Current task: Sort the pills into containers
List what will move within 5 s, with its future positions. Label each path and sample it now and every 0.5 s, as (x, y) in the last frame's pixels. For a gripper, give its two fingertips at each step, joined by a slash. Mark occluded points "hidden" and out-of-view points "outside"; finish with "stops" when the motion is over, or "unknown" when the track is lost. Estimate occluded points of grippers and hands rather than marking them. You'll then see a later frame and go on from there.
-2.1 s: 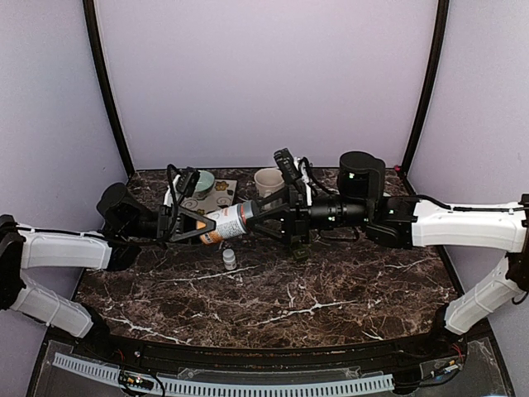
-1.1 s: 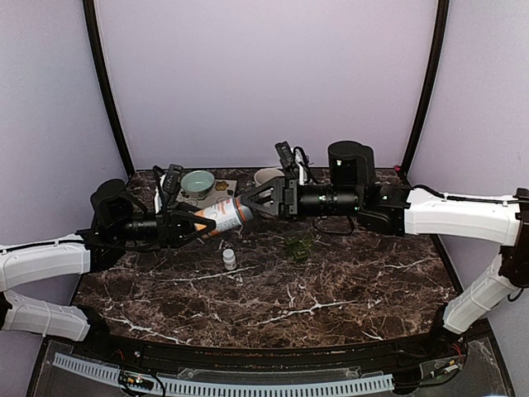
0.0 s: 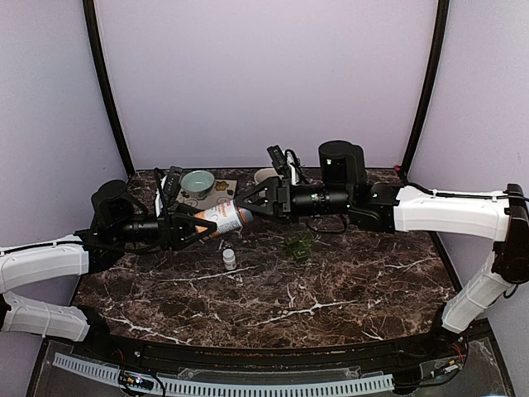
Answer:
orange and white pill bottle: (221, 218) (221, 218) (228, 221) (230, 218) (230, 214) (229, 211) (230, 212) (230, 213) (238, 215) (248, 219) (252, 221)
grey bottle cap with orange rim: (246, 211) (246, 211) (254, 214) (256, 211) (256, 206) (256, 204) (256, 205) (257, 206) (264, 208) (273, 212) (277, 214)
robot's left gripper: (215, 218)/(214, 226) (215, 218)/(214, 226) (227, 222)/(219, 225) (230, 224)/(220, 224) (223, 214)/(220, 221) (221, 209)/(224, 222) (220, 210)/(225, 224) (221, 210)/(226, 224) (222, 212)/(226, 225) (241, 217)/(238, 225) (250, 225)/(242, 226)
robot's right gripper: (236, 203)/(247, 210) (237, 206)/(245, 210) (249, 219)/(254, 208) (251, 223)/(257, 206) (255, 202)/(267, 191) (245, 194)/(262, 202) (242, 196)/(257, 206) (246, 198)/(257, 207) (248, 201)/(256, 207) (269, 216)/(274, 205) (276, 225)/(281, 206)

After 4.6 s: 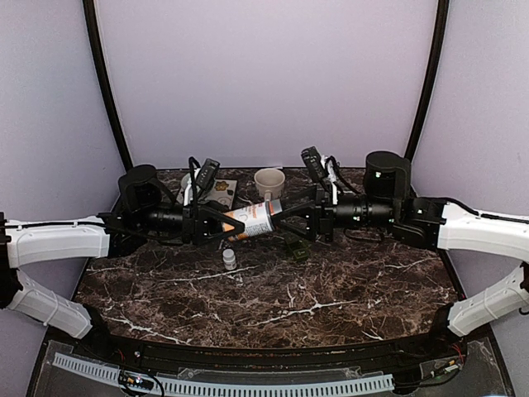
orange and white pill bottle: (250, 220) (252, 221) (254, 222) (254, 218) (253, 209) (255, 212) (255, 211) stops
grey bottle cap with orange rim: (275, 213) (278, 214) (279, 217) (280, 213) (279, 203) (280, 207) (280, 207) stops
robot's left gripper: (245, 221)/(241, 227) (250, 225)/(241, 226) (251, 224)/(242, 226) (250, 220)/(244, 226) (247, 210)/(245, 221) (247, 210)/(247, 223) (247, 209)/(247, 221) (247, 208)/(247, 220) (248, 204)/(243, 210) (251, 211)/(243, 213) (249, 211)/(239, 213)
robot's right gripper: (273, 220)/(278, 207) (275, 226)/(281, 206) (276, 232)/(288, 200) (280, 219)/(293, 196) (283, 184)/(295, 194) (275, 189)/(286, 204) (273, 195)/(282, 207) (274, 197)/(280, 204) (280, 197)/(285, 195) (280, 208)/(286, 196) (276, 211)/(283, 192)

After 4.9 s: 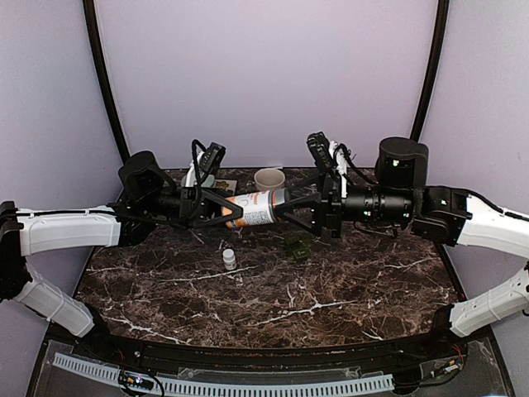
orange and white pill bottle: (252, 209) (251, 206) (251, 203) (251, 200) (251, 198) (251, 199) (251, 199) (250, 201) (250, 203) (250, 205) (252, 207)
grey bottle cap with orange rim: (280, 203) (279, 200) (278, 197) (277, 194) (277, 192) (277, 195) (277, 196) (277, 197) (278, 198) (279, 199) (282, 201)
robot's left gripper: (249, 210)/(239, 213) (248, 210)/(237, 213) (249, 204)/(239, 209) (244, 191)/(237, 201) (243, 196)/(240, 207) (243, 197)/(241, 209) (243, 197)/(241, 210) (243, 196)/(241, 209) (247, 205)/(239, 211) (249, 206)/(238, 208) (249, 208)/(238, 210)
robot's right gripper: (277, 210)/(283, 193) (275, 219)/(286, 193) (281, 204)/(292, 183) (286, 168)/(298, 180) (276, 171)/(286, 192) (270, 175)/(281, 196) (264, 185)/(274, 201) (264, 186)/(272, 196) (270, 204)/(276, 195) (272, 205)/(277, 190) (273, 210)/(279, 192)

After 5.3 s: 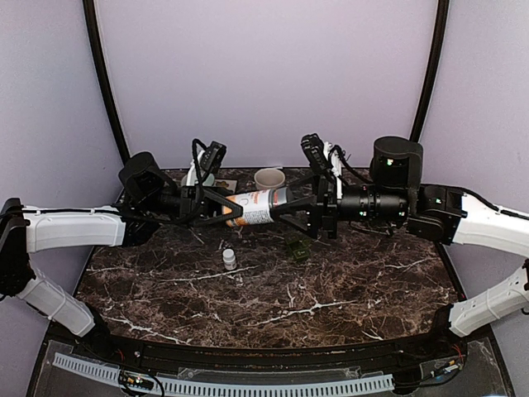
orange and white pill bottle: (252, 207) (248, 203) (248, 201) (250, 200) (253, 200) (253, 201) (251, 199) (255, 202) (250, 203) (256, 210) (267, 224)
grey bottle cap with orange rim: (283, 202) (279, 198) (278, 196) (279, 195) (280, 196) (280, 196) (280, 194) (288, 194) (306, 185) (326, 196) (339, 204)
robot's left gripper: (250, 209)/(239, 211) (245, 206)/(232, 209) (246, 203)/(232, 207) (246, 197)/(238, 205) (246, 200)/(241, 210) (246, 200)/(241, 211) (245, 198)/(239, 207) (251, 205)/(239, 203) (248, 205)/(233, 205) (252, 210)/(243, 213) (261, 225)/(258, 228)
robot's right gripper: (273, 212)/(279, 193) (275, 218)/(284, 191) (280, 212)/(293, 189) (284, 185)/(298, 189) (271, 183)/(286, 197) (268, 189)/(276, 197) (268, 190)/(276, 189) (279, 200)/(284, 184) (295, 194)/(302, 179) (315, 199)/(327, 191) (327, 204)/(342, 200)

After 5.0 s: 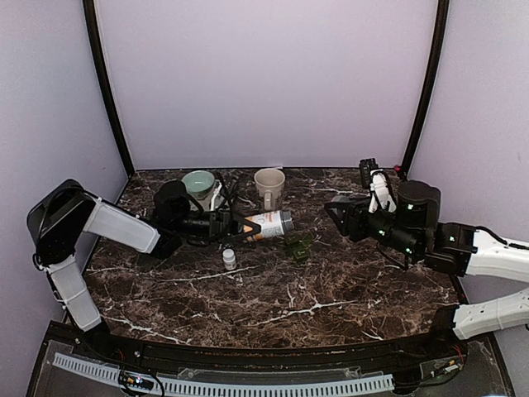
orange and white pill bottle: (268, 225) (274, 231) (280, 232) (280, 236) stops
grey bottle cap with orange rim: (341, 205) (345, 209) (348, 209) stops
robot's left gripper: (261, 227)/(259, 229) (266, 232)/(268, 235) (271, 233)/(274, 237) (270, 236)/(274, 240) (269, 237)/(274, 242) (268, 236)/(274, 241) (268, 238)/(275, 243) stops
robot's right gripper: (328, 204)/(343, 201) (334, 208)/(349, 205) (337, 207)/(352, 206) stops

